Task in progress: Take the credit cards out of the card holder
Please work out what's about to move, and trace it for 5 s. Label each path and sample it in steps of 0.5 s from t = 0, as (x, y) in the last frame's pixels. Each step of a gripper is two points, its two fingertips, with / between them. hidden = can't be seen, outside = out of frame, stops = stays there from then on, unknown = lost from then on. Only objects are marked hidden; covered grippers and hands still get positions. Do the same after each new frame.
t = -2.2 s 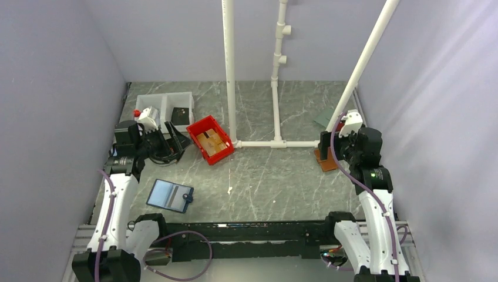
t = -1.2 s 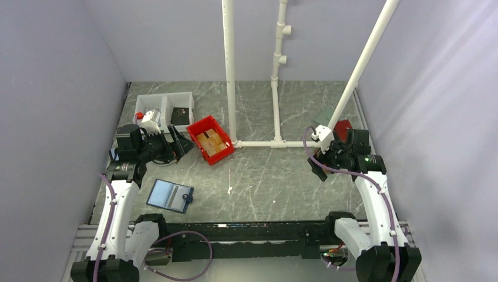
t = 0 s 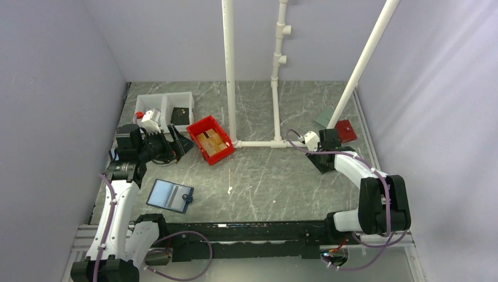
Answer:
brown leather card holder: hidden hidden (328, 160) (327, 160) (324, 159) (320, 159) (296, 167) (272, 174) stops
robot's left gripper: (179, 145)/(195, 143) (180, 145)/(195, 143) (184, 145)/(198, 144) (188, 147)/(202, 146) (188, 147)/(202, 146) (188, 146)/(202, 146) (196, 148)/(208, 149) (217, 169)/(230, 170) (231, 182)/(246, 181) (234, 182)/(249, 182) (242, 179)/(257, 178)
robot's right gripper: (322, 168)/(326, 164) (319, 170)/(319, 170) (286, 172)/(286, 170) (332, 171)/(344, 164) (328, 169)/(340, 163) (326, 165)/(329, 163) (308, 169)/(308, 169) (282, 174)/(282, 174) stops

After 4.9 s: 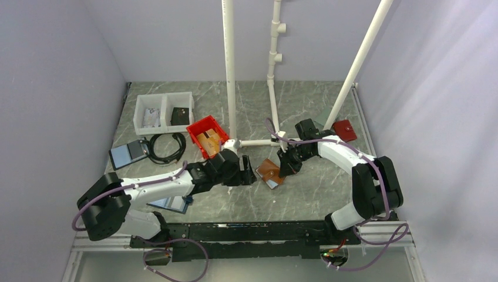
robot's left gripper: (239, 179)/(255, 178) (254, 174)/(267, 175) (262, 171)/(271, 174) (263, 172)/(272, 174) (263, 172)/(271, 174) (266, 173)/(267, 173) (261, 176)/(261, 176) (251, 179)/(251, 179) (259, 175)/(259, 175) (262, 176)/(262, 176) (257, 170)/(257, 170)
robot's right gripper: (280, 175)/(280, 175) (279, 176)/(279, 176) (278, 176)/(278, 176) (277, 178)/(277, 178) (276, 179)/(276, 179) (275, 178)/(275, 178) (275, 177)/(275, 177) (275, 179)/(277, 176) (275, 175)/(281, 164) (273, 177)/(279, 168) (281, 171)/(282, 169)

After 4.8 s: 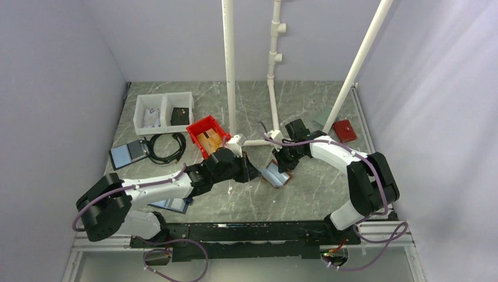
brown leather card holder: (275, 175) (264, 176) (260, 177) (254, 186) (246, 189) (239, 187) (242, 181) stops
robot's left gripper: (260, 173)/(260, 173) (254, 164)/(254, 164) (265, 163)/(265, 163) (241, 175)/(241, 175) (227, 178)/(227, 178) (243, 163)/(243, 163) (227, 154)/(227, 154) (210, 171)/(210, 171) (204, 186)/(205, 185) (203, 165)/(214, 163) (242, 170)/(247, 169)
robot's right gripper: (280, 171)/(280, 171) (278, 172)/(285, 164) (279, 166)/(286, 158) (277, 169)/(282, 162) (275, 173)/(280, 165) (276, 172)/(281, 164) (278, 169)/(283, 161) (278, 170)/(283, 162) (276, 173)/(280, 164) stops

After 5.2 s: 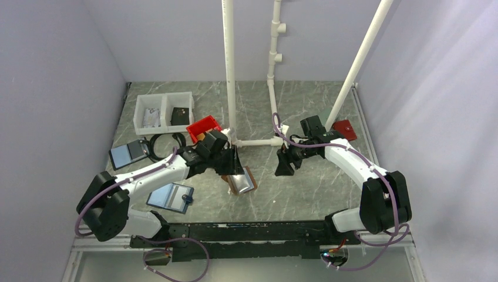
robot's left gripper: (238, 173)/(244, 172) (223, 189)/(233, 188) (225, 189)/(231, 188) (227, 190)/(230, 189) (223, 189)/(233, 184) (226, 188)/(228, 186) (225, 188)/(225, 188) (230, 181)/(230, 181) (235, 177)/(235, 177) stops
robot's right gripper: (276, 174)/(280, 165) (275, 174)/(278, 166) (261, 178)/(261, 177) (248, 184)/(248, 184) (239, 194)/(239, 194) (240, 194)/(240, 194) (244, 187)/(244, 187) (251, 177)/(251, 177) (255, 172)/(255, 171) (255, 171)/(257, 168) (248, 177)/(249, 175)

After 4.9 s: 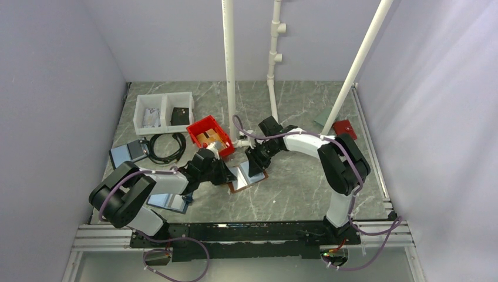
robot's left gripper: (236, 178)/(236, 178) (234, 180)/(235, 180) (225, 178)/(228, 177) (236, 167)/(240, 166) (240, 176)/(244, 175) (241, 178)/(250, 174) (242, 178)/(244, 177) (243, 178)/(243, 178) (241, 182)/(248, 179) (239, 185)/(248, 184) (239, 184)/(252, 184)
robot's right gripper: (249, 176)/(251, 174) (243, 184)/(244, 182) (254, 172)/(256, 169) (254, 172)/(257, 169) (254, 172)/(256, 170) (251, 175)/(253, 173) (250, 175)/(252, 173) (248, 176)/(250, 174) (247, 176)/(249, 175) (244, 177)/(246, 176) (240, 180)/(242, 179)

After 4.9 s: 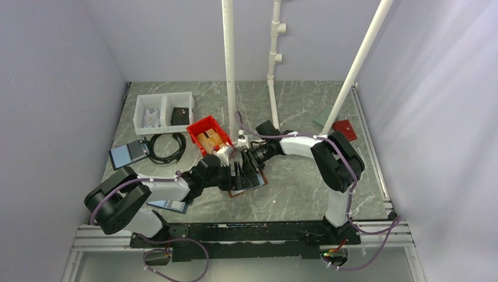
robot's left gripper: (240, 184)/(252, 184) (237, 185)/(247, 184) (228, 187)/(235, 185) (224, 175)/(232, 173) (240, 181)/(243, 180) (242, 180)/(246, 179) (243, 179)/(246, 177) (243, 179)/(246, 178) (243, 179)/(247, 177) (243, 179)/(245, 178) (244, 180)/(244, 180)
robot's right gripper: (240, 181)/(242, 180) (239, 179)/(241, 178) (241, 180)/(244, 178) (247, 175)/(250, 173) (248, 174)/(251, 172) (250, 172)/(253, 170) (252, 171)/(254, 169) (253, 171)/(256, 168) (252, 173)/(254, 170) stops

